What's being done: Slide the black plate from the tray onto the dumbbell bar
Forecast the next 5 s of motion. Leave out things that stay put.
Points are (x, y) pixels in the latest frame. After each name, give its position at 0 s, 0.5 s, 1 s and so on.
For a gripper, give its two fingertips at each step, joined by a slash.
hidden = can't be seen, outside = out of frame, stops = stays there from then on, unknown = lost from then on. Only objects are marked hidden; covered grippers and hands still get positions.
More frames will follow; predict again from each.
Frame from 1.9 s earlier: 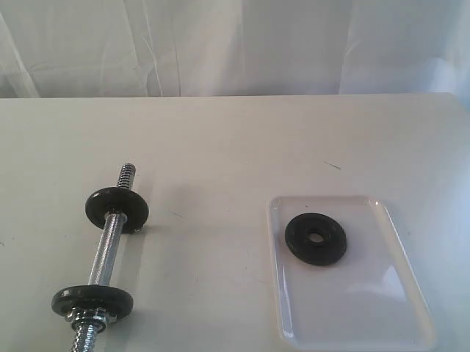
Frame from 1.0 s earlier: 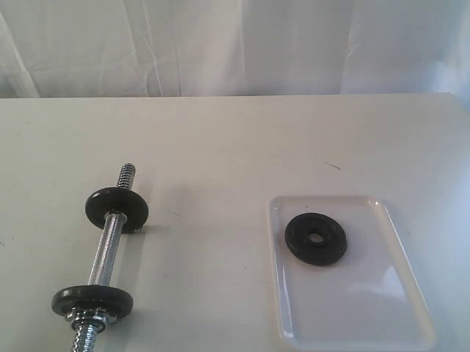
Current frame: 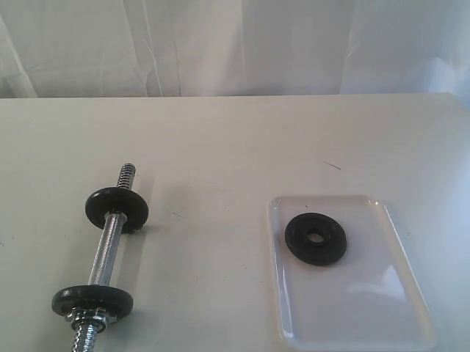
chrome dumbbell bar with black plates: (106, 252) (106, 252) (106, 252) (106, 252) (106, 252) (106, 252) (106, 252) (105, 252) (94, 257) (84, 263) (91, 270)
robot's left gripper: outside outside (52, 191)/(55, 191) (119, 199)/(122, 199) (85, 226)/(130, 220) (89, 246)/(134, 239) (93, 236)/(136, 230) (96, 249)/(133, 243) (104, 244)/(126, 241) (99, 249)/(119, 253) (122, 254)/(138, 266)

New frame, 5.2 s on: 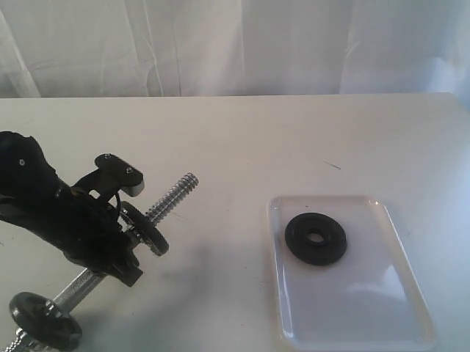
chrome dumbbell bar with black plates: (96, 273) (99, 275) (103, 278) (106, 282) (110, 284) (114, 283) stops
robot's left gripper: (122, 254)/(138, 266) (126, 257)/(142, 270) (136, 266)/(151, 281) (136, 266)/(151, 281) (137, 267)/(151, 281) (141, 266)/(157, 279) stops
robot's right gripper: outside outside outside outside (408, 69)/(408, 69) (333, 147)/(333, 147) (310, 187)/(312, 186) (280, 216)/(335, 192) (288, 252)/(341, 226) (289, 259)/(341, 233) (290, 262)/(342, 237)

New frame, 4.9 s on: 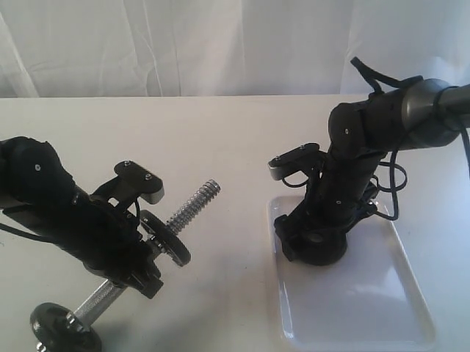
black weight plate: (316, 239) (318, 242) (319, 238) (314, 202) (285, 193) (274, 206) (266, 210) (260, 211) (250, 209) (235, 217) (219, 233)
chrome dumbbell bar with black plates: (116, 283) (116, 283) (116, 283) (120, 284) (130, 287) (135, 287) (137, 287) (137, 287) (138, 280) (138, 279) (136, 282)
robot's left gripper: (144, 265)/(160, 277) (144, 265)/(160, 277) (144, 265)/(160, 277) (148, 268)/(162, 282) (166, 272)/(175, 292) (171, 273)/(179, 293) (177, 274)/(184, 295) (174, 271)/(181, 292) (173, 261)/(180, 283) (176, 261)/(182, 284) (174, 265)/(179, 288)
robot's right gripper: (289, 259)/(341, 235) (293, 259)/(344, 239) (293, 262)/(346, 244) (288, 207)/(346, 191) (259, 193)/(309, 191) (243, 202)/(287, 217) (236, 209)/(276, 228) (229, 203)/(265, 226) (223, 194)/(257, 224) (203, 211)/(241, 233) (183, 234)/(223, 248)

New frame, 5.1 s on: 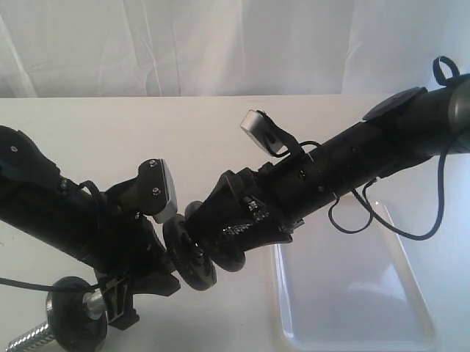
black weight plate: (215, 236) (210, 236) (204, 236) (198, 231) (192, 225) (187, 228) (181, 228) (180, 231) (180, 231) (179, 230) (185, 232)
chrome dumbbell bar with black plates: (135, 283) (136, 281) (137, 280) (139, 279) (140, 281) (141, 284) (142, 283) (142, 284) (144, 284) (144, 284) (148, 285)
robot's left gripper: (174, 265)/(179, 288) (173, 265)/(178, 289) (176, 264)/(181, 287) (172, 261)/(183, 279) (166, 258)/(182, 270) (165, 264)/(183, 271) (159, 267)/(179, 269) (157, 267)/(178, 269) (151, 263)/(191, 268) (152, 272)/(182, 280) (155, 286)/(177, 291)
robot's right gripper: (182, 234)/(222, 249) (179, 230)/(222, 246) (217, 184)/(252, 209) (267, 165)/(282, 182) (274, 145)/(274, 145) (249, 128)/(249, 128) (234, 139)/(234, 139) stops

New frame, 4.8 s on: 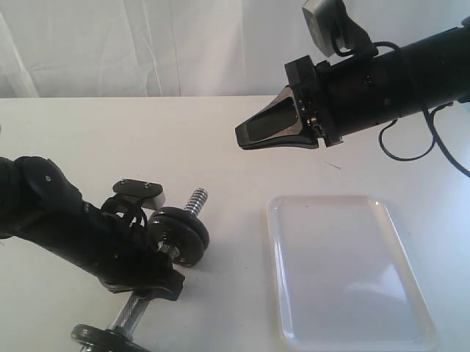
black weight plate: (182, 232) (190, 231) (195, 225) (197, 211) (199, 197) (199, 191) (198, 197) (198, 204) (196, 204) (209, 202) (238, 207)
chrome dumbbell bar with black plates: (146, 285) (151, 284) (158, 278) (168, 267) (178, 255) (184, 249) (184, 252) (184, 255) (184, 255) (193, 253) (206, 254)
robot's left gripper: (151, 283)/(180, 291) (156, 286)/(176, 291) (169, 283)/(189, 285) (184, 267)/(204, 267) (193, 244)/(212, 239) (192, 241)/(211, 234) (189, 255)/(209, 248) (190, 254)/(209, 246) (190, 254)/(209, 246) (189, 255)/(211, 246) (196, 243)/(220, 231)
robot's right gripper: (235, 140)/(235, 141) (235, 140)/(235, 140) (236, 127)/(236, 127) (258, 120)/(258, 120) (258, 121)/(258, 121) (259, 119)/(259, 119) stops

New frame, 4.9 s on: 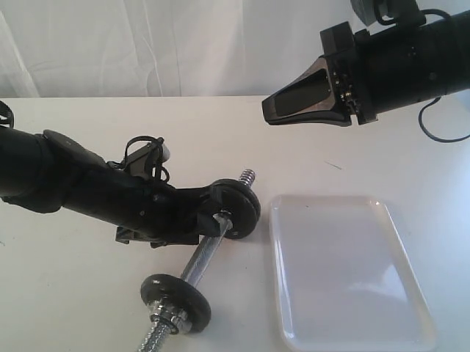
black weight plate: (235, 206) (250, 210) (242, 208) (234, 205) (225, 200) (222, 200) (214, 198) (211, 195) (207, 193) stops
chrome dumbbell bar with black plates: (204, 254) (212, 257) (204, 254) (195, 249) (187, 246) (191, 249) (190, 247) (191, 244) stops
robot's left gripper: (196, 242)/(220, 231) (195, 243)/(220, 231) (194, 238)/(219, 235) (188, 235)/(222, 242) (187, 254)/(217, 250) (189, 259)/(215, 248) (190, 260)/(215, 245) (192, 255)/(216, 237) (188, 258)/(221, 233) (172, 264)/(212, 237) (151, 201)/(188, 177)

